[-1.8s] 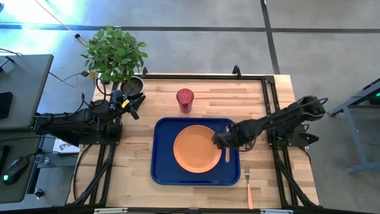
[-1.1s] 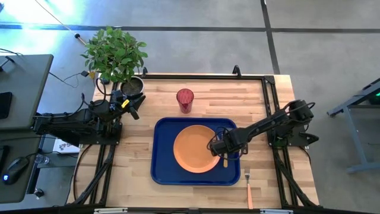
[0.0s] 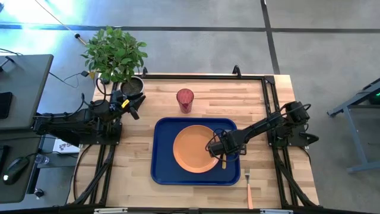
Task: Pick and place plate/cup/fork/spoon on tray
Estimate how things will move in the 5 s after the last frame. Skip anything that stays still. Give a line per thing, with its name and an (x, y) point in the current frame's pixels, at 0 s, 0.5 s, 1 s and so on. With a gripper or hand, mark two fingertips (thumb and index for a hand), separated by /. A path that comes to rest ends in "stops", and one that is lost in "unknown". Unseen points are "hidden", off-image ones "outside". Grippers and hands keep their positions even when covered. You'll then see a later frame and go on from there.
robot's left gripper: (143, 94)/(145, 96) (143, 94)/(145, 96) (144, 95)/(146, 97) (147, 98)/(147, 101) (151, 90)/(153, 94) (161, 85)/(164, 88) (175, 82)/(177, 86) (175, 80)/(180, 83) (178, 89)/(183, 92) (175, 90)/(180, 92) (174, 91)/(179, 93)
robot's right gripper: (223, 151)/(226, 152) (224, 151)/(228, 152) (224, 150)/(228, 150) (223, 138)/(227, 138) (223, 120)/(227, 119) (228, 107)/(231, 106) (231, 103)/(234, 101) stops

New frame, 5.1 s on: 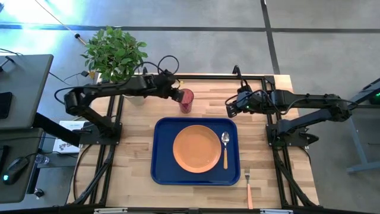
red translucent cup: (185, 100) (184, 100) (182, 100) (181, 100) (170, 109) (163, 123) (164, 126) stops
robot's left gripper: (174, 92)/(179, 94) (175, 95)/(180, 96) (177, 95)/(177, 95) (174, 93)/(174, 93) (164, 101)/(164, 101) (162, 114)/(162, 114) (165, 119)/(165, 119) (166, 119)/(166, 120) (166, 119)/(166, 119) stops

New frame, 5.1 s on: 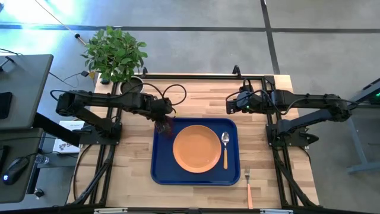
robot's left gripper: (165, 116)/(167, 120) (164, 114)/(167, 119) (165, 113)/(167, 118) (168, 104)/(171, 108) stops
robot's right gripper: (230, 104)/(233, 103) (230, 104)/(233, 103) (229, 105)/(232, 104) (228, 112)/(231, 111) (232, 134)/(235, 134) (237, 155)/(241, 155) (246, 173)/(250, 173) (250, 185)/(256, 184) (247, 186)/(253, 185) (247, 186)/(252, 185) (251, 186)/(251, 186)

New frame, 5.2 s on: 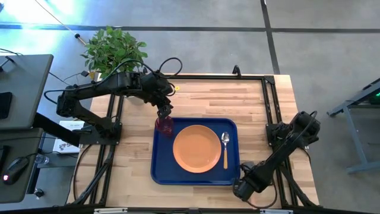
fork with peach handle: (249, 187) (240, 169) (239, 150) (238, 137) (234, 144) (232, 149) stops
robot's left gripper: (170, 102)/(172, 107) (170, 102)/(172, 107) (170, 102)/(172, 107) (170, 102)/(172, 107) (170, 102)/(172, 107) (170, 102)/(172, 107) (170, 102)/(172, 107) (170, 102)/(172, 107) (170, 102)/(172, 107) (170, 102)/(172, 107) (157, 110)/(158, 116)
robot's right gripper: (250, 185)/(250, 185) (236, 170)/(237, 170) (236, 146)/(236, 146) (237, 135)/(237, 135) (233, 142)/(233, 142) (231, 147)/(231, 147) (231, 151)/(231, 151) (230, 151)/(232, 151) (231, 150)/(233, 150) (229, 144)/(231, 144) (211, 123)/(213, 123)

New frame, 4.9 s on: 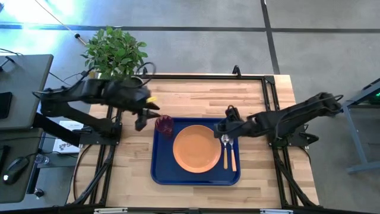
robot's left gripper: (160, 109)/(161, 114) (148, 123)/(147, 128) (141, 130)/(139, 136) (142, 133)/(140, 138) (147, 137)/(144, 142) stops
robot's right gripper: (214, 126)/(216, 126) (208, 115)/(209, 114) (216, 108)/(217, 107) (217, 108)/(218, 107) (252, 99)/(251, 96) (260, 102)/(260, 100) (256, 110)/(256, 108) (244, 119)/(244, 117) (240, 118)/(240, 116) stops

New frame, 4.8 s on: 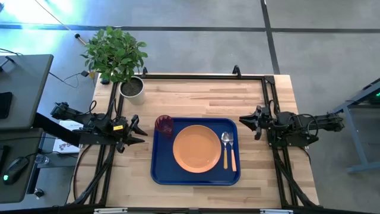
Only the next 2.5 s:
human hand: outside outside outside (15, 160)/(28, 162) (12, 169)/(21, 167) (9, 170)/(20, 168)

